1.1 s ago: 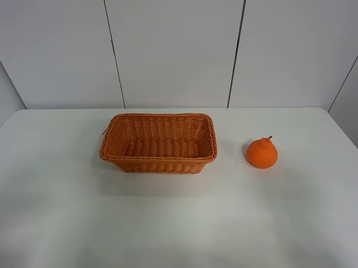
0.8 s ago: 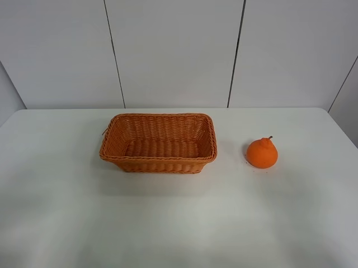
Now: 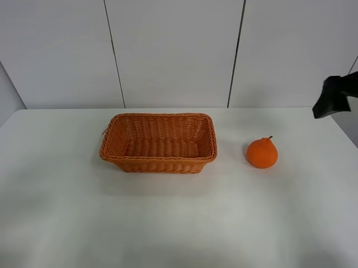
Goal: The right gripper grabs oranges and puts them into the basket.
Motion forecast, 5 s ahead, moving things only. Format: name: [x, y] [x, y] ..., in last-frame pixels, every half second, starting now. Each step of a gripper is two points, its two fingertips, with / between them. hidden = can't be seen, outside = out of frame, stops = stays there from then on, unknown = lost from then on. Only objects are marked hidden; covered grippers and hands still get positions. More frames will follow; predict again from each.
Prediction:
orange with stem: [262, 153] [262, 153] [262, 153] [263, 148] [265, 144] [244, 133] [208, 118] [173, 121] [165, 136] [163, 141] [164, 143]
black robot gripper: [315, 118]/[357, 115] [269, 124]/[306, 121] [251, 146]/[284, 143] [256, 147]/[281, 141] [261, 148]/[279, 140] [242, 140]/[256, 130] [206, 125]/[219, 115] [170, 130]/[183, 119] [160, 144]/[177, 132] [150, 124]/[181, 112] [188, 96]/[220, 86]

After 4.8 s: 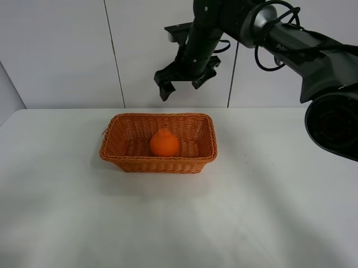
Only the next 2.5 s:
black robot gripper: [164, 101]/[196, 89] [240, 84]/[273, 79] [260, 86]/[293, 83] [299, 110]/[347, 105] outside outside

